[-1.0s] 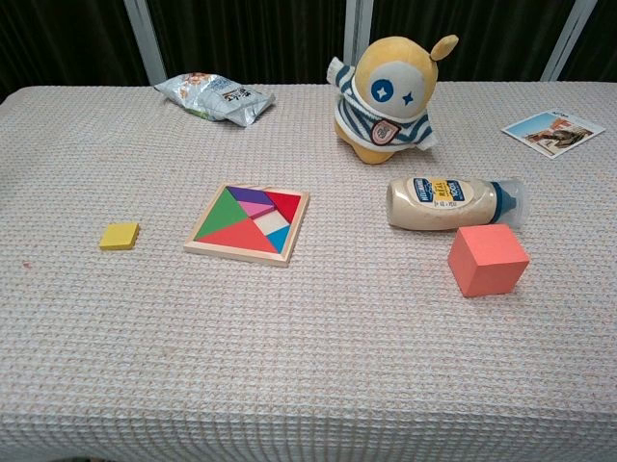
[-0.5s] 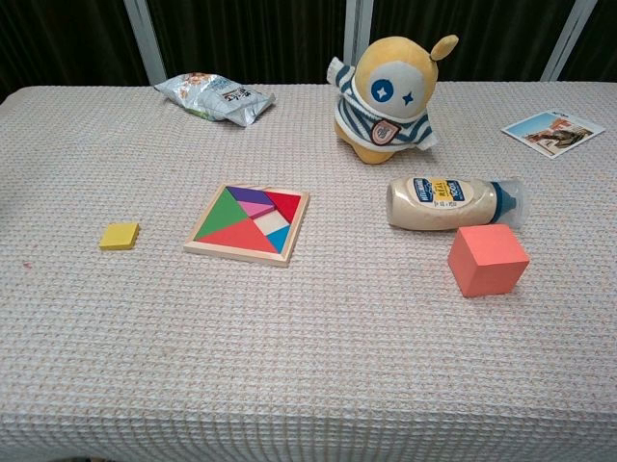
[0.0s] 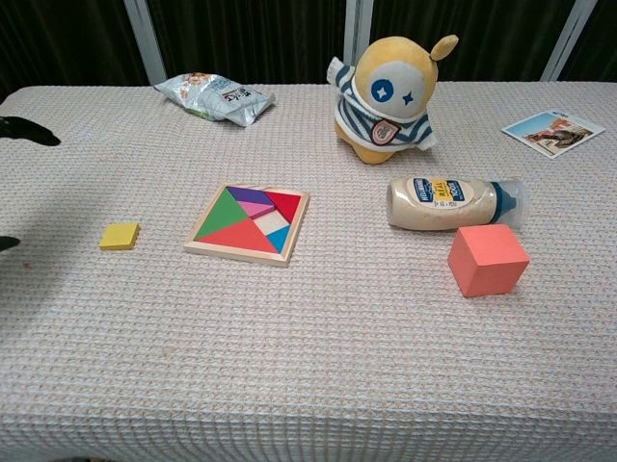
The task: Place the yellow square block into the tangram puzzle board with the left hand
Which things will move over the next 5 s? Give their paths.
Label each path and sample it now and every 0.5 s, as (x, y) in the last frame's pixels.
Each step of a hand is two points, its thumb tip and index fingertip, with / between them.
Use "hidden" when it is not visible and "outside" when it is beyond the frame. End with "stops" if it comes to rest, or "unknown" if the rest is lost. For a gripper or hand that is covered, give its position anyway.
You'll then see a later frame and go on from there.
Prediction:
yellow square block: (120, 236) (120, 236) (120, 236) (120, 236) (119, 236) (124, 231) (159, 209) (225, 197) (258, 200) (271, 202) (270, 212)
left robot hand: (18, 242)/(59, 142) (88, 256)/(122, 181) (115, 267)/(142, 211) (118, 259)/(136, 219) (118, 253)/(131, 221) (124, 247)/(136, 217) (156, 226)/(172, 196) (217, 213)/(241, 187) (247, 214)/(276, 193) (258, 216)/(287, 196) (258, 223)/(287, 206)

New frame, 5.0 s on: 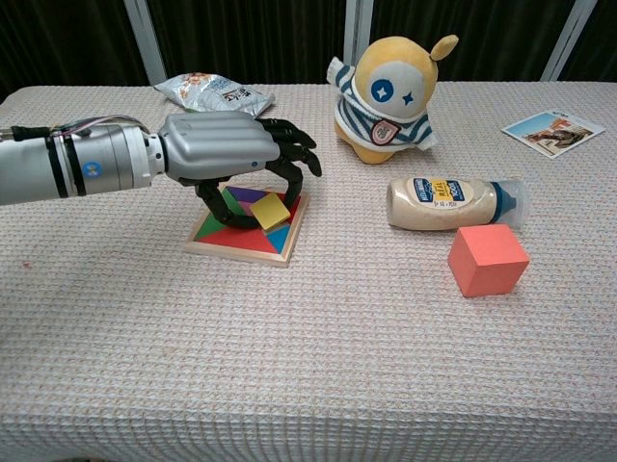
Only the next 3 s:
left robot hand: (258, 223)/(287, 206) (257, 221)/(285, 204) (254, 222)/(283, 206) (256, 225)/(293, 208) (246, 216)/(298, 184) (229, 200)/(289, 155) outside

